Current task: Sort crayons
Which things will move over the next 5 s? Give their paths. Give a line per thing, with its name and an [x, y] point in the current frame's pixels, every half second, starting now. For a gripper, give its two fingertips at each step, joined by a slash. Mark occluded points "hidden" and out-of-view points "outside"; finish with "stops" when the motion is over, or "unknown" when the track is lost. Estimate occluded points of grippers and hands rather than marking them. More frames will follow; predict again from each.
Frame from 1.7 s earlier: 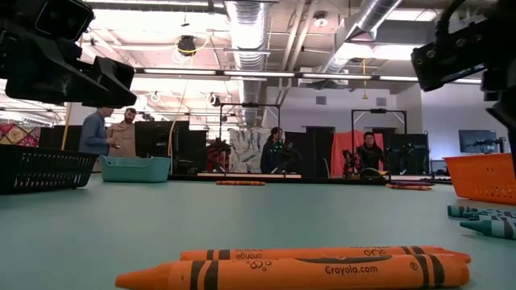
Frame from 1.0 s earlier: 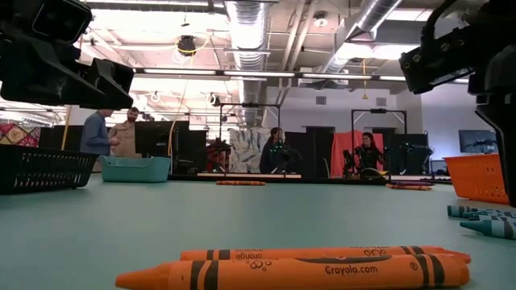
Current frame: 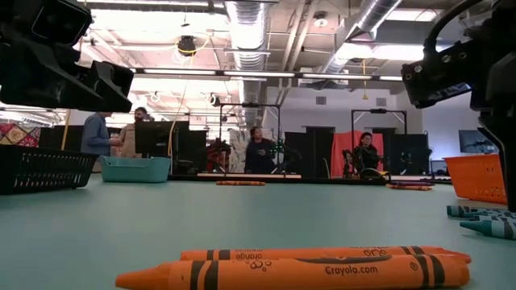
teal crayon: [502, 213] [483, 198] [465, 182] [387, 153] [296, 102] [255, 33] [236, 9] [231, 1] [232, 10] stops
robot's left gripper: [126, 105]/[100, 103] [126, 105]/[100, 103] [140, 85]/[119, 82] [181, 48]/[168, 43] [211, 50]/[204, 45] [212, 22]/[204, 14] outside outside outside outside outside
robot's right gripper: outside outside [485, 189]/[484, 189] [365, 152]/[365, 152] [292, 104]/[293, 104] [254, 19]/[254, 19] [235, 5]/[235, 5] outside [233, 7]/[233, 7] stops

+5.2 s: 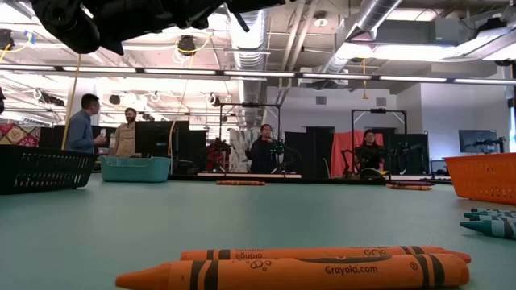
teal crayon: [235, 12] [235, 21] [231, 46] [217, 62] [196, 78] [179, 97] hidden hidden hidden hidden hidden
robot's left gripper: outside outside [239, 28]/[238, 28] [226, 47]/[226, 48] [207, 62]/[207, 63] [190, 86]/[191, 87] [169, 129]/[169, 130] [147, 153]/[146, 154] [147, 154]/[146, 156] [176, 127]/[178, 128] [195, 119]/[190, 118]
robot's right gripper: [234, 10]/[234, 10] [238, 25]/[241, 25] [260, 54]/[266, 51] [294, 90]/[299, 85] [297, 93]/[302, 88] [294, 96]/[299, 92] [293, 95]/[298, 92] [293, 95]/[298, 92] [293, 95]/[298, 92] [293, 95]/[297, 92] [288, 94]/[293, 91]

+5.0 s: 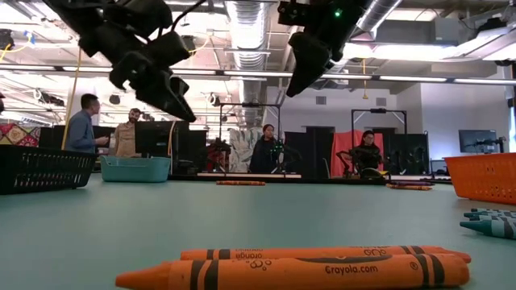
robot's left gripper: [195, 119]/[190, 118] [187, 132]/[178, 132] [184, 126]/[175, 127] [187, 126]/[180, 125] [194, 120]/[188, 120] [191, 122]/[184, 122] [191, 122]/[184, 122] [191, 122]/[184, 122] [192, 119]/[186, 119] [197, 113]/[192, 112] [211, 119]/[210, 120]
robot's right gripper: [288, 94]/[293, 91] [283, 101]/[287, 100] [267, 155]/[272, 149] [260, 146]/[263, 144] [257, 163]/[259, 162] [258, 174]/[260, 174] [259, 175]/[260, 176] [260, 173]/[262, 176] [255, 170]/[258, 173] [257, 173]/[261, 177] [272, 143]/[275, 147]

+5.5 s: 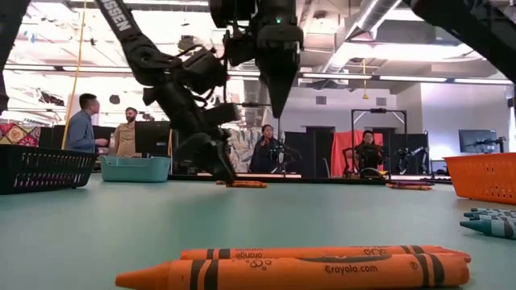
orange crayon: [247, 184] [247, 184] [247, 184] [247, 184] [247, 184] [247, 184] [247, 185] [250, 170] [255, 130] [251, 32] [243, 4]
robot's left gripper: [234, 180]/[232, 184] [245, 170]/[242, 176] [243, 171]/[239, 179] [230, 158]/[227, 164] [239, 159]/[236, 162] [242, 181]/[239, 183] [233, 195]/[231, 196] [238, 190]/[238, 190] [250, 141]/[250, 141] [237, 50]/[237, 50] [238, 13]/[238, 13]
robot's right gripper: [283, 111]/[281, 114] [289, 97]/[289, 100] [275, 83]/[279, 81] [287, 35]/[292, 36] outside outside [337, 21]/[338, 22] [372, 88]/[375, 82] [362, 138]/[373, 128] [303, 113]/[314, 111] [271, 13]/[278, 16]

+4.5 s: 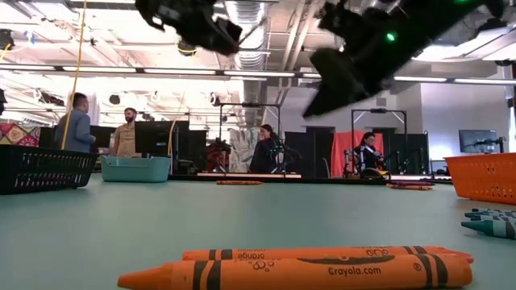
orange crayon: [251, 32] [243, 4] hidden hidden hidden hidden [300, 41] [405, 103] [514, 131] hidden hidden
robot's left gripper: [237, 50]/[237, 50] [238, 13]/[238, 13] outside outside outside outside [252, 36]/[239, 31] [227, 104]/[209, 103] [223, 111]/[203, 112] [218, 109]/[195, 109] [225, 116]/[210, 120]
robot's right gripper: [303, 113]/[314, 111] [271, 13]/[278, 16] outside outside outside outside [278, 34]/[278, 34] [413, 102]/[413, 102] [506, 136]/[506, 136] outside outside

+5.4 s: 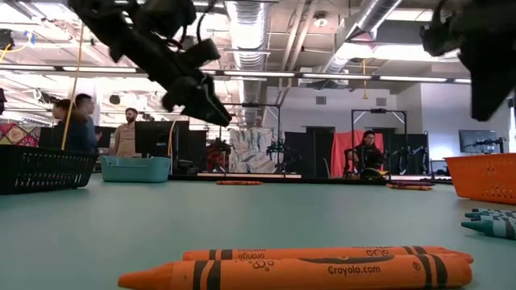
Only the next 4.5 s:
robot's left gripper: [232, 119]/[229, 125] [230, 144]/[230, 145] [238, 175]/[238, 176] [236, 180]/[235, 181] [239, 176]/[239, 177] [232, 180]/[232, 181] [227, 183]/[227, 183] [228, 185]/[226, 186] [226, 186]/[225, 186] [231, 186]/[231, 186]
robot's right gripper: [478, 117]/[481, 119] [415, 93]/[415, 95] [411, 84]/[411, 87] [407, 83]/[407, 85] [405, 82]/[405, 85] [404, 82]/[404, 84] [402, 81]/[403, 83] [403, 78]/[404, 81] stops

